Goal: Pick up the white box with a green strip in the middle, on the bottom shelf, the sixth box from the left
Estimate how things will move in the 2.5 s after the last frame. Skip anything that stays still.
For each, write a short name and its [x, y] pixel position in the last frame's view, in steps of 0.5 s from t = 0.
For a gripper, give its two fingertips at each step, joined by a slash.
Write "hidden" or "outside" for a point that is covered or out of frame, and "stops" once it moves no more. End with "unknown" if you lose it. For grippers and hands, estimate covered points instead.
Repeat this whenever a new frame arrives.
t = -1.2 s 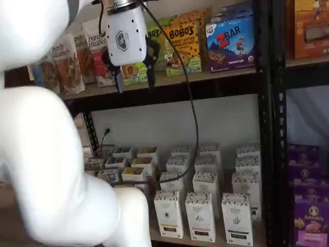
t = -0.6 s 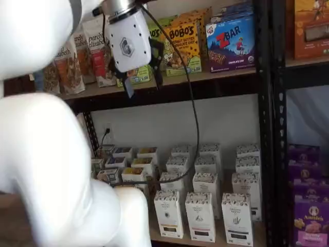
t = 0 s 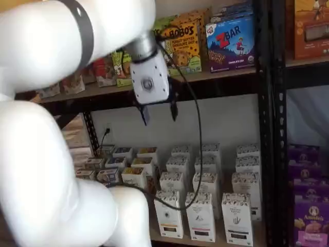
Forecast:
gripper: [149, 120]/[174, 116] [163, 155]/[187, 153] [180, 179]/[203, 178] [189, 193]/[211, 191] [191, 201]/[212, 200] [198, 204]/[218, 204]

